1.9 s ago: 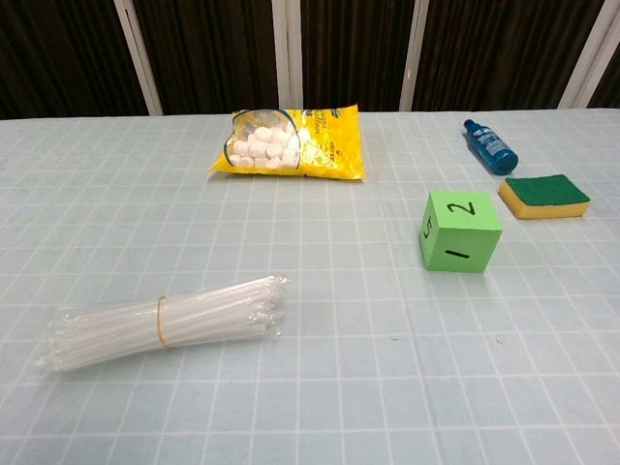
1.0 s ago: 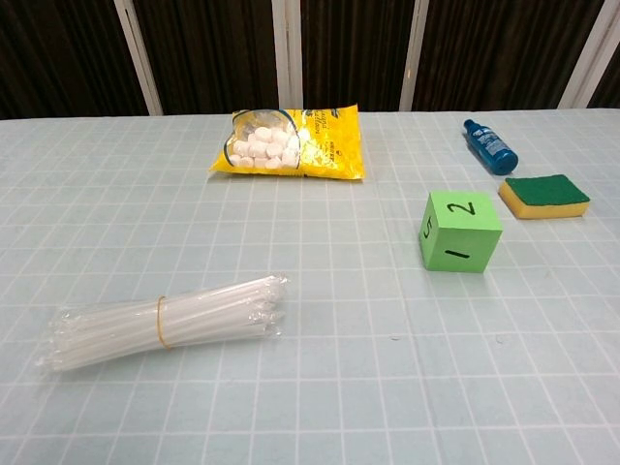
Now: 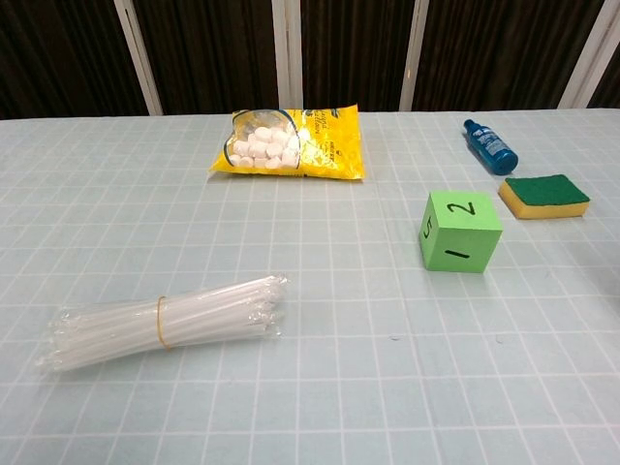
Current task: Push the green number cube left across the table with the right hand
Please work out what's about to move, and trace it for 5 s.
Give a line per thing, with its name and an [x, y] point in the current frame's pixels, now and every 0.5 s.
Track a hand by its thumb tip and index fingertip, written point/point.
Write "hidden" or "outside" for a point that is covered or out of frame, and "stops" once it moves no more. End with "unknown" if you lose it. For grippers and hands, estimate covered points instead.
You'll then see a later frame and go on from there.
green number cube: [460, 231] [460, 231] [460, 231] [460, 231] [459, 236] [462, 242] [455, 250] [455, 253] [451, 257] [448, 262] [448, 267]
five-fingered robot hand: outside [595, 149]/[549, 147] [537, 177]/[502, 178] [511, 190]/[482, 194] [505, 195]/[478, 199] [517, 204]/[488, 208] [519, 213]/[487, 220] [531, 217]/[498, 230] [535, 228]/[497, 242] [532, 236]/[493, 248] [536, 250]/[496, 264]

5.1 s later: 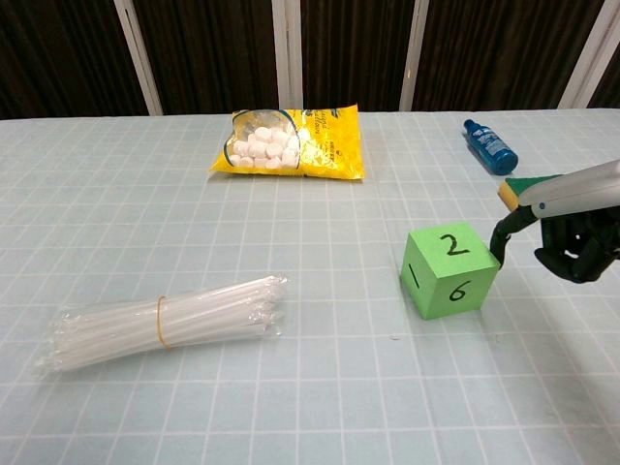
green number cube: [449, 268] [449, 275] [431, 281] [409, 279] [398, 270] [397, 269] [399, 276] [398, 280] [398, 275] [398, 280] [398, 280]
five-fingered robot hand: [537, 253]/[497, 267] [543, 266]/[500, 284] [519, 285]/[478, 303] [464, 294]/[425, 312] [428, 293]/[395, 312] [420, 299]/[387, 318] [415, 314]/[377, 329] [408, 330]/[363, 335] [427, 292]/[375, 294] [512, 195]/[460, 196] [600, 163]/[591, 133]

